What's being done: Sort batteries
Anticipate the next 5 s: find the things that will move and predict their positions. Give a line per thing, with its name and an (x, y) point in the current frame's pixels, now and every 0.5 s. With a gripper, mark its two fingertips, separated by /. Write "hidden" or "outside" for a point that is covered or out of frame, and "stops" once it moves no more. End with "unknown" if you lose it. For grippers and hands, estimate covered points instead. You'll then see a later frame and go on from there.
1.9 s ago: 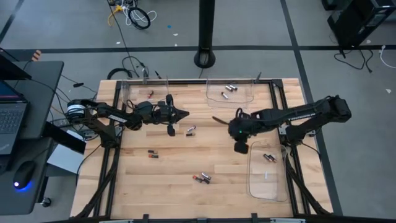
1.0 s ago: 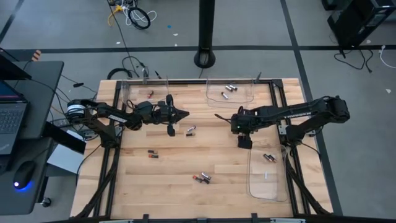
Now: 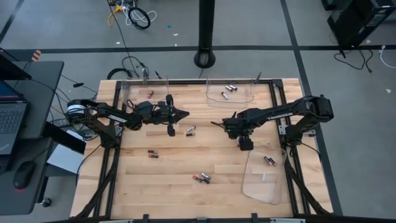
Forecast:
large black battery: (267, 160) (259, 163) (256, 164) (256, 165) hidden (264, 168) (267, 166) (271, 165) (274, 163) stops
large black battery: (272, 162) (265, 164) (263, 166) (264, 166) (270, 168) (276, 167) (279, 165) stops
robot's right gripper: (242, 141)/(241, 130) (240, 137)/(239, 131) (243, 135)/(243, 135) (238, 156)/(238, 156) (250, 165)/(250, 165) (240, 151)/(240, 150) (244, 142)/(244, 135) (245, 144)/(244, 132) (245, 141)/(248, 136) (244, 137)/(247, 133) (243, 135)/(247, 131)

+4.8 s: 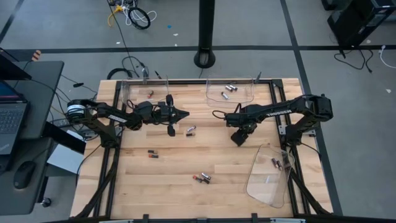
small orange-tipped battery: hidden hidden hidden hidden hidden hidden hidden hidden (209, 116) (200, 119) (197, 120)
robot's left gripper: (189, 113)/(190, 114) (189, 113)/(190, 114) (189, 113)/(190, 114) (189, 113)/(190, 114) (189, 113)/(190, 114) (189, 113)/(190, 114) (189, 113)/(190, 114) (189, 113)/(190, 114) (192, 114)/(192, 116) (195, 115)/(195, 123) (197, 116)/(197, 125)
robot's right gripper: (243, 136)/(247, 132) (243, 135)/(246, 131) (244, 134)/(244, 134) (244, 135)/(244, 135) (248, 135)/(249, 135) (247, 138)/(251, 133) (250, 136)/(252, 133) (242, 134)/(243, 132) (216, 119)/(217, 117) (199, 121)/(199, 119) (196, 121)/(197, 119)

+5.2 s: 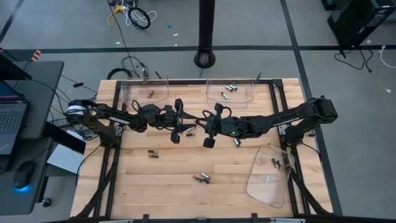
small orange-tipped battery: (197, 120) (197, 119) (197, 118) (192, 108) hidden hidden hidden hidden hidden (145, 92) (144, 91)
robot's left gripper: (197, 118)/(197, 125) (197, 121)/(197, 123) (196, 118)/(195, 120) (197, 109)/(197, 111) (168, 86)/(169, 88) (150, 79)/(151, 81) (148, 89)/(149, 90) (148, 92)/(149, 93) (148, 91)/(150, 93) (147, 90)/(150, 92) (148, 72)/(150, 74)
robot's right gripper: (196, 121)/(197, 119) (196, 121)/(196, 119) (195, 122)/(198, 115) (204, 117)/(206, 112) (208, 117)/(209, 116) (210, 119)/(210, 118) stops

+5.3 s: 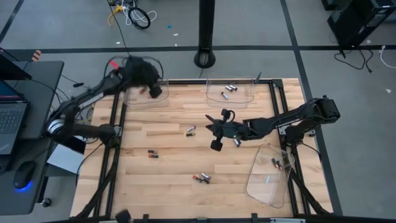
silver battery: (206, 176) (206, 176) (206, 176) (206, 176) (206, 176) (206, 176) (206, 176) (206, 176) (208, 174) (210, 171) (212, 168)
robot's left gripper: (160, 77)/(160, 78) (172, 106)/(172, 107) (173, 121)/(173, 122) (175, 133)/(175, 134) (175, 144)/(175, 145) stops
robot's right gripper: (206, 126)/(206, 126) (207, 130)/(207, 129) (207, 131)/(207, 130) (202, 147)/(202, 146) (202, 172)/(202, 172) (209, 189)/(211, 185) (206, 189)/(209, 184) (205, 187)/(207, 182) (207, 185)/(209, 181) stops

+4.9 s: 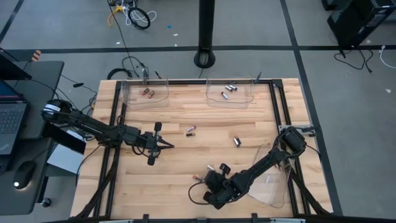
robot's left gripper: (175, 147)/(174, 147) (175, 147)/(174, 147) (175, 147)/(174, 147) (175, 147)/(174, 147) (175, 146)/(174, 147) (175, 146)/(174, 147) (175, 146)/(174, 147) (175, 146)/(174, 147) (175, 144)/(175, 145) (176, 141)/(176, 142) (168, 152)/(168, 153)
robot's right gripper: (208, 182)/(209, 180) (208, 186)/(209, 183) (227, 179)/(229, 177) (249, 186)/(251, 185) (271, 177)/(273, 176) (268, 174)/(270, 173) (267, 174)/(272, 173) (272, 178)/(278, 174) (273, 173)/(275, 172) (258, 167)/(259, 166) (230, 158)/(230, 158)

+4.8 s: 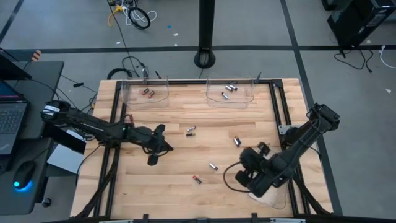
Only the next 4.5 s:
robot's left gripper: (173, 149)/(173, 150) (158, 160)/(157, 160) (150, 158)/(150, 159) (152, 154)/(152, 160) (152, 155)/(152, 160) (157, 164)/(156, 165) (164, 129)/(164, 131) (148, 92)/(148, 94) stops
robot's right gripper: (241, 160)/(242, 160) (217, 157)/(217, 156) (212, 155)/(212, 155) (213, 155)/(213, 155) stops

